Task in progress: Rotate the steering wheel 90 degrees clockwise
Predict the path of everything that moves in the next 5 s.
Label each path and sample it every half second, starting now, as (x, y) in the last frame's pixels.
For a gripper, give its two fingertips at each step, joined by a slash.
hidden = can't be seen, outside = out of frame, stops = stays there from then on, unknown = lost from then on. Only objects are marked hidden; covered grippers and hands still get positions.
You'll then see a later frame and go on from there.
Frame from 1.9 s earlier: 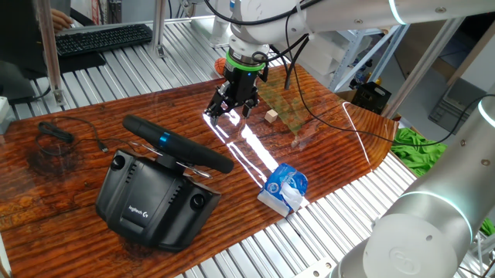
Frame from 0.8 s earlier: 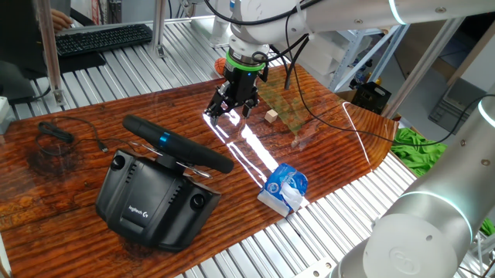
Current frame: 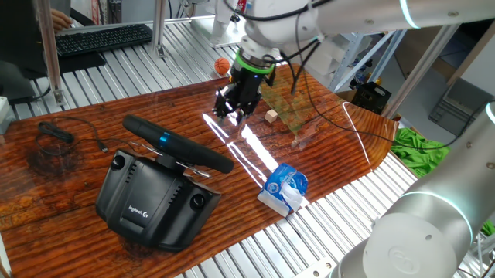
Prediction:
gripper: (216, 124)/(237, 122) (222, 124)/(229, 125) (225, 125)/(225, 125) (220, 129)/(220, 129) (210, 136)/(210, 136) (204, 141)/(204, 141) (199, 146)/(199, 146) (194, 143)/(194, 143) (188, 139)/(188, 139) (184, 134)/(184, 134) (185, 135)/(185, 135)

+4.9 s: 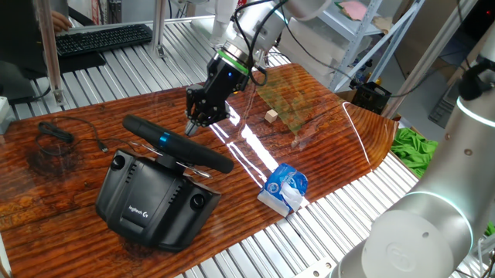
gripper: (185, 135)/(185, 135) (184, 134)/(184, 134) (185, 134)/(185, 134) (185, 135)/(185, 135) (185, 135)/(185, 135) (177, 140)/(177, 140) (172, 143)/(172, 143) (163, 144)/(163, 144) (154, 145)/(154, 145) (151, 148)/(151, 148) (149, 147)/(149, 147)

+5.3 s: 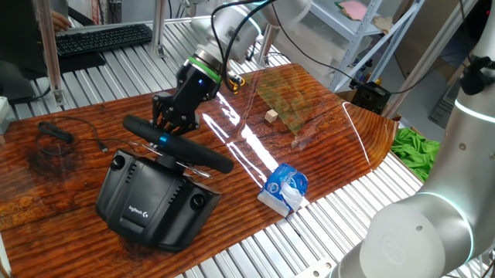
gripper: (150, 147)/(150, 147) (151, 147)/(151, 147) (151, 147)/(151, 147) (151, 147)/(151, 147) (148, 148)/(148, 148) (148, 148)/(148, 148) (143, 145)/(143, 145) (138, 142)/(138, 142) (137, 137)/(137, 137) stops

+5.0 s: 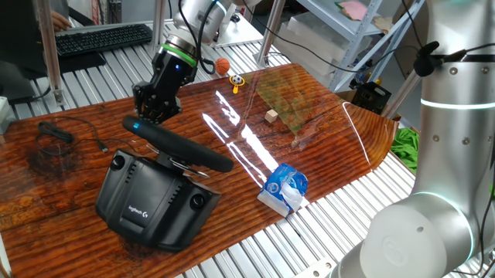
gripper: (137, 136)/(137, 136) (142, 135)/(142, 135) (143, 135)/(143, 135) (144, 133)/(144, 133) (148, 135)/(148, 135) (150, 135)/(150, 135) (150, 133)/(150, 133) (153, 134)/(153, 134) (153, 133)/(153, 133) stops

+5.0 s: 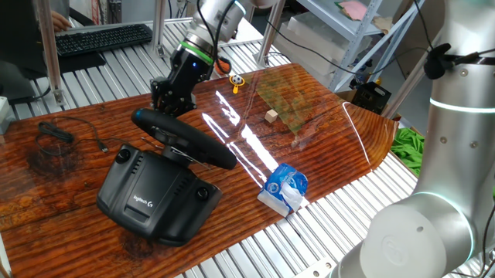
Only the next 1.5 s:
gripper: (153, 129)/(153, 129) (158, 126)/(158, 126) (161, 125)/(161, 125) (162, 123)/(162, 123)

